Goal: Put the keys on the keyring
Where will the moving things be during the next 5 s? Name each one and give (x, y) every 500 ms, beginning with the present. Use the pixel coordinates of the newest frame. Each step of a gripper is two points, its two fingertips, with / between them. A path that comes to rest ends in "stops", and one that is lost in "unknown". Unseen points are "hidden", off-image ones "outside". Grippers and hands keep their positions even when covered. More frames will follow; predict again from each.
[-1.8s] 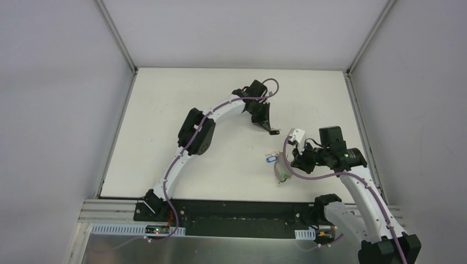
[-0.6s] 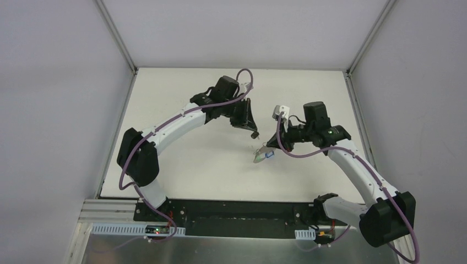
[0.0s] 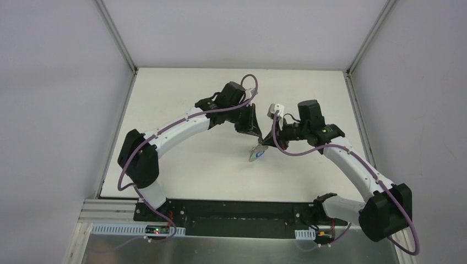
robot's left gripper: (261, 134)/(262, 134) (262, 137)/(263, 137) (262, 137)/(263, 137) (263, 138)/(263, 138) (263, 138)/(263, 138) (264, 138)/(264, 138) (263, 138)/(264, 139) (262, 138)/(263, 139) (262, 138)/(263, 138) (260, 136)/(261, 136) (250, 129)/(257, 132)

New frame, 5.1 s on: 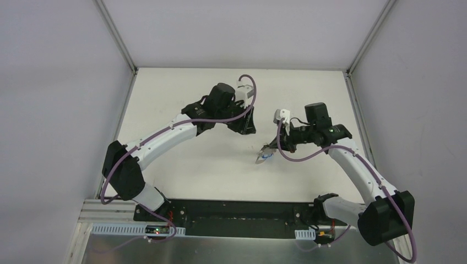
metal keyring with blue and green tagged keys: (265, 154) (268, 160) (277, 158) (278, 172) (281, 171) (274, 171) (269, 169) (269, 170) (266, 168) (265, 164) (263, 160)
black-headed key: (265, 147) (266, 154) hidden (271, 165) (271, 164) hidden hidden hidden hidden hidden hidden
robot's left gripper: (249, 127)/(256, 131) (248, 131)/(250, 140) (248, 126)/(253, 135) (256, 137)/(262, 145) (261, 149)/(265, 156) (262, 147)/(263, 157) (269, 145)/(269, 154) (268, 153)/(267, 159) (269, 155)/(269, 159) (268, 149)/(268, 152) (267, 148)/(267, 149)
robot's right gripper: (270, 146)/(270, 146) (272, 151)/(272, 151) (281, 153)/(281, 152) (278, 169)/(278, 169) (277, 168)/(277, 168) (274, 159)/(274, 159) (274, 161)/(274, 161) (273, 161)/(273, 161) (271, 158)/(271, 158) (268, 152)/(268, 152) (267, 147)/(267, 147)

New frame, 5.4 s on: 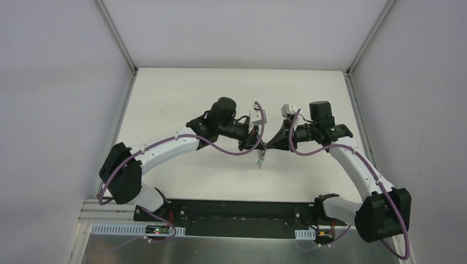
metal keyring with blue and green tagged keys: (261, 158) (256, 158) (255, 158) (257, 158) (255, 150) (255, 143) (256, 144) (253, 145) (249, 147) (246, 149) (247, 150)
robot's left gripper: (266, 146)/(266, 147) (259, 146)/(259, 147) (258, 146)/(258, 147) (259, 145)/(259, 146) (256, 135)/(257, 138) (256, 127)/(256, 130) (256, 128)/(256, 129) (254, 130)/(254, 131) (248, 138)/(248, 139) stops
robot's right gripper: (266, 146)/(266, 146) (265, 146)/(265, 141) (260, 146)/(260, 141) (258, 145)/(258, 143) (257, 139)/(257, 138) (257, 128)/(257, 128) (257, 128)/(257, 127) (257, 130)/(257, 130) (256, 135)/(257, 129) (253, 142)/(253, 135) (251, 141)/(250, 136)

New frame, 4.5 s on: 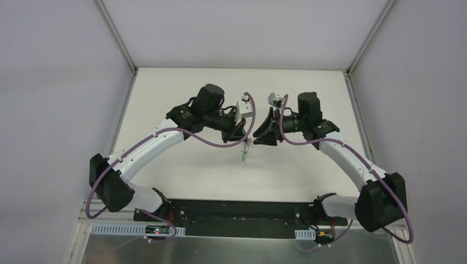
robot's left gripper: (249, 138)/(249, 139) (249, 138)/(249, 139) (250, 138)/(250, 139) (251, 136)/(251, 137) (251, 132)/(251, 136) (250, 134)/(250, 135) (248, 128)/(249, 132) (250, 127)/(252, 133) (253, 130)/(254, 132) (253, 130)/(254, 131) (246, 133)/(246, 134)
robot's right gripper: (253, 142)/(253, 135) (251, 141)/(250, 136) (250, 138)/(249, 137) (250, 137)/(250, 137) (251, 130)/(251, 130) (252, 127)/(252, 127) (252, 127)/(252, 127) (252, 129)/(252, 129) (252, 129)/(252, 129) (253, 129)/(253, 129) (255, 133)/(255, 127)

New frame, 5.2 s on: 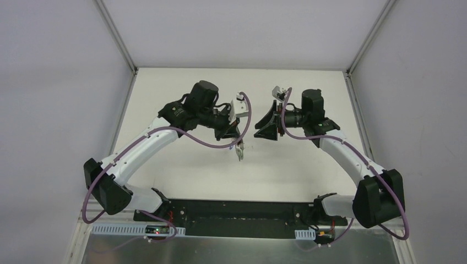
metal keyring with blue and green tagged keys: (239, 149) (239, 149) (242, 149) (242, 148) (242, 149) (243, 149) (245, 146) (249, 141) (249, 143) stops
robot's left gripper: (241, 134)/(242, 135) (242, 136)/(242, 137) (244, 136)/(244, 137) (244, 137)/(244, 138) (244, 137)/(244, 138) (244, 138)/(245, 139) (245, 133)/(246, 137) (244, 130)/(245, 138) (243, 132)/(243, 140) (246, 125)/(246, 132) (250, 129)/(250, 136)
robot's right gripper: (254, 135)/(255, 127) (247, 139)/(246, 131) (244, 136)/(244, 131) (243, 135)/(243, 134) (243, 136)/(242, 135) (244, 136)/(244, 136) (247, 133)/(247, 132) (250, 126)/(249, 126) stops

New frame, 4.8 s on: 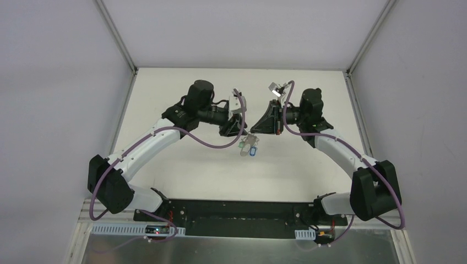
robot's left gripper: (248, 125)/(249, 132) (251, 132)/(251, 135) (251, 134)/(251, 135) (245, 134)/(245, 135) (245, 140)/(245, 141) (246, 142)/(246, 142) (246, 142)/(247, 142) (246, 141)/(247, 142) (243, 133)/(246, 138) (245, 124)/(247, 128) (249, 131)/(249, 134)
robot's right gripper: (251, 130)/(251, 130) (251, 130)/(251, 130) (251, 130)/(251, 130) (253, 134)/(253, 132) (253, 135)/(253, 127) (250, 137)/(249, 131) (246, 140)/(246, 136) (245, 139)/(245, 139) (250, 128)/(250, 128) (250, 125)/(250, 125) (250, 124)/(250, 123)

